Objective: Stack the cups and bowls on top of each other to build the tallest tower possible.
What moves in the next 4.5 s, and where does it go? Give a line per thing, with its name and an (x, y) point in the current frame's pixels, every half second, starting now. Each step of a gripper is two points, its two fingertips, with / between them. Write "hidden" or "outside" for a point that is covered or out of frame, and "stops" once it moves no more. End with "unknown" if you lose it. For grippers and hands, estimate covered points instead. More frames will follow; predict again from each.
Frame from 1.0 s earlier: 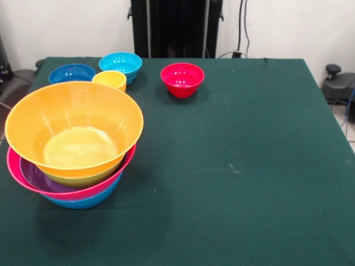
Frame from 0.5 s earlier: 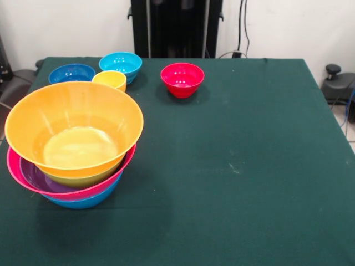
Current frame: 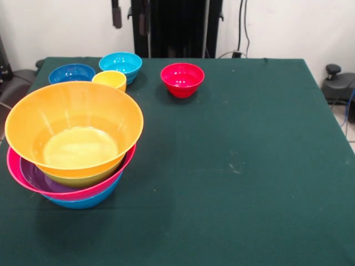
gripper: (140, 34)/(120, 29) (136, 49)/(117, 45) (157, 45)/(138, 42) (175, 38)/(155, 35) (205, 39)/(184, 37) (220, 42)/(200, 40) (231, 56)/(212, 54) (245, 77)/(227, 76) (242, 90)/(224, 89) (238, 94)/(221, 93)

